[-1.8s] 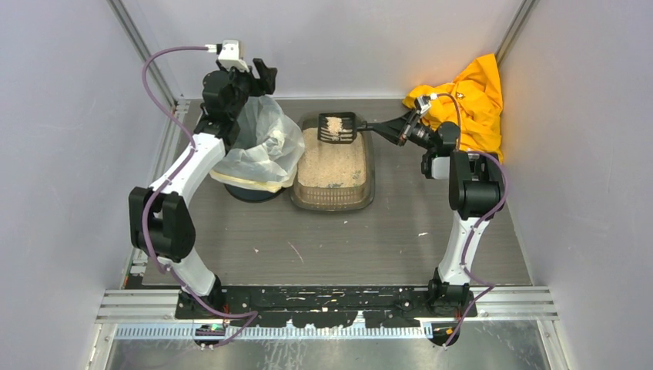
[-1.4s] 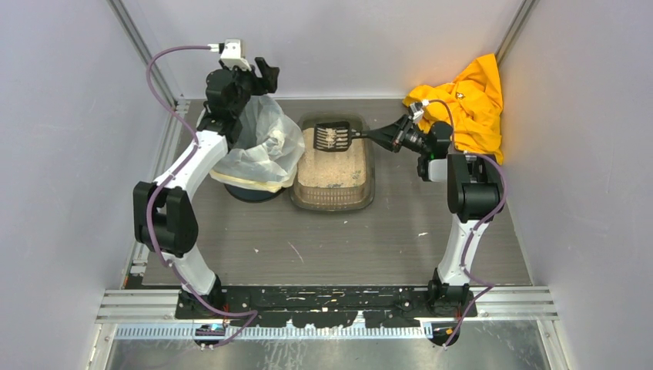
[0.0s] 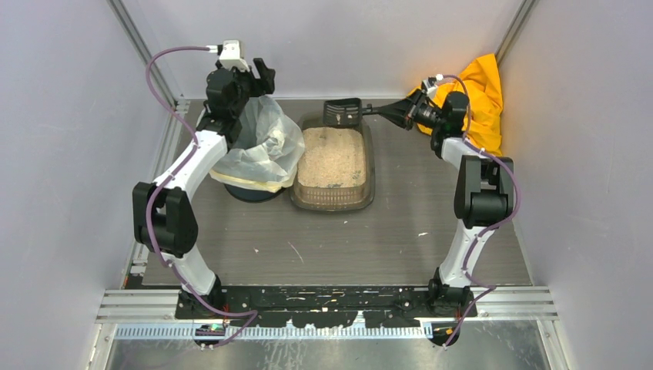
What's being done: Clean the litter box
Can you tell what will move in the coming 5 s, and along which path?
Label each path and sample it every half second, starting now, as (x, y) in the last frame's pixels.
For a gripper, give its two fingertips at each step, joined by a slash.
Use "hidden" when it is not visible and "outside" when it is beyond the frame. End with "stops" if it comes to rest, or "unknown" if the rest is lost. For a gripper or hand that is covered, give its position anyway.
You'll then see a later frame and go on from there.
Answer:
black slotted litter scoop: (353, 111) (319, 96) (291, 92) (273, 109) (269, 115) (267, 121) (263, 128) (273, 107) (269, 102) (267, 122) (267, 119)
robot's left gripper: (249, 70)/(272, 70) (199, 68)/(225, 61) (192, 90)/(219, 84) (189, 89)/(216, 83) (198, 79)/(221, 72) (200, 73)/(222, 65) (200, 74)/(221, 66) (201, 79)/(222, 71) (199, 82)/(221, 74) stops
robot's right gripper: (378, 110)/(378, 112) (347, 74)/(348, 76) (316, 84)/(317, 86) (295, 99)/(297, 98) (290, 106)/(293, 104) (285, 111)/(287, 108) (283, 120)/(285, 116) (289, 111)/(291, 108) (294, 93)/(296, 92) (290, 114)/(293, 113) (293, 111)/(295, 110)

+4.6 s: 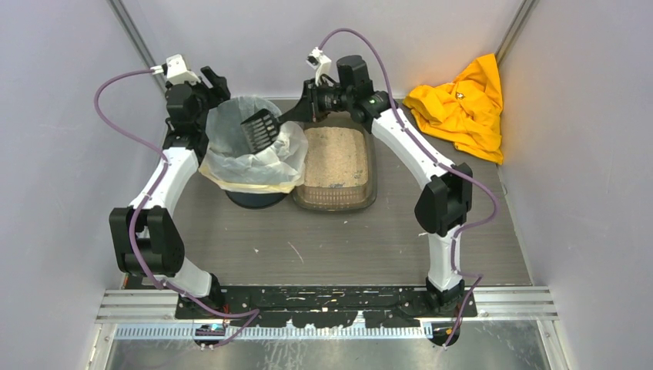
black slotted litter scoop: (267, 127) (266, 117) (265, 108) (262, 128) (244, 130) (243, 133) (254, 131) (250, 134) (264, 96) (325, 85) (349, 123)
robot's left gripper: (201, 86)/(222, 78) (201, 86)/(223, 78) (200, 84)/(222, 76) (208, 85)/(229, 78) (209, 123)/(229, 116) (213, 131)/(233, 125) (215, 136)/(234, 130) (214, 136)/(233, 130) (213, 137)/(232, 131) (214, 139)/(236, 129) (228, 138)/(246, 133)
robot's right gripper: (291, 117)/(293, 116) (290, 109)/(293, 108) (288, 100)/(290, 99) (284, 123)/(286, 120) (263, 129)/(265, 124) (260, 130)/(263, 125) (272, 131)/(275, 126) (267, 143)/(270, 139) (285, 106)/(289, 102) (343, 90)/(346, 90) (372, 132)/(374, 133)

